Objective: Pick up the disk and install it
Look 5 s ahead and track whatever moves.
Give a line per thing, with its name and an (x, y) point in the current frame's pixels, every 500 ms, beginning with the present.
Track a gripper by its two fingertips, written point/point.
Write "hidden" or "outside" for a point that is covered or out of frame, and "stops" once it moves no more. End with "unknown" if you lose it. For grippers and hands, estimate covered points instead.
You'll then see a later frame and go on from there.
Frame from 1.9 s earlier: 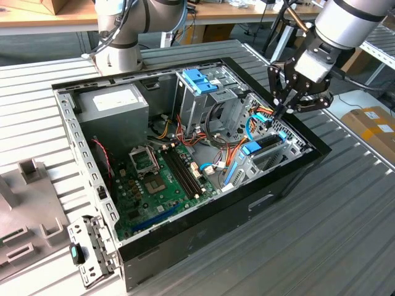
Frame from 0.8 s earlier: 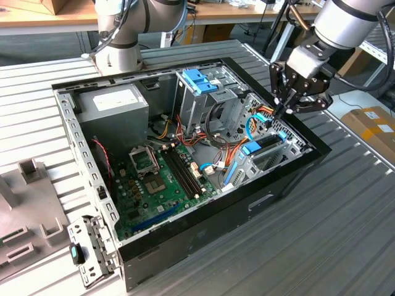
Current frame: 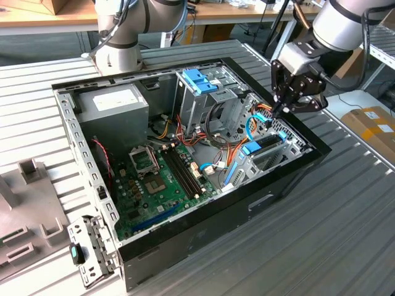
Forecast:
black SATA power connector: (274, 112) (272, 114) (273, 118) (275, 123) (274, 126) (273, 128) (271, 130) (269, 131) stops
gripper: (277, 111)/(280, 113) (275, 113)/(277, 116) (274, 118)/(276, 121) (278, 123)/(281, 126) (279, 127)/(282, 130) (277, 130)/(279, 132) (275, 133)/(277, 135) stops

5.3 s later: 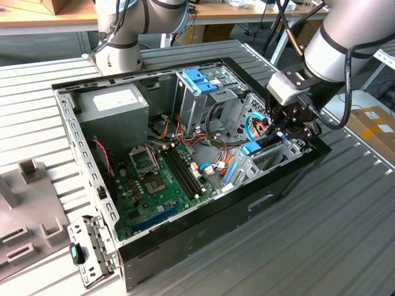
gripper: (272, 133)/(274, 136) (273, 132)/(275, 135) (274, 131)/(276, 134) (274, 131)/(276, 134) (274, 132)/(276, 133) (273, 130)/(277, 135) (273, 126)/(279, 133) (275, 126)/(277, 128) (279, 127)/(279, 128) (278, 130)/(278, 130) (277, 131)/(277, 132)

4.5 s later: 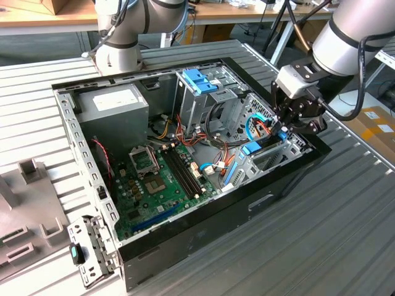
gripper: (278, 130)/(278, 130) (277, 131)/(277, 132) (276, 132)/(277, 132) (282, 125)/(282, 125) (286, 122)/(287, 122) (287, 121)/(287, 121) (287, 121)/(287, 121) (287, 121)/(287, 121) (283, 123)/(283, 123) (281, 119)/(281, 119) (279, 116)/(283, 122)

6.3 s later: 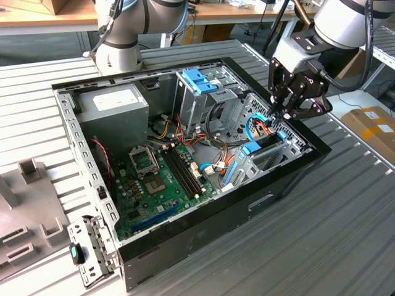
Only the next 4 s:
gripper: (273, 113)/(279, 120) (270, 113)/(277, 120) (268, 113)/(274, 120) (268, 113)/(274, 121) (268, 114)/(274, 122) (267, 115)/(274, 122) (269, 118)/(271, 120) (270, 118)/(272, 121) (273, 122)/(275, 124)

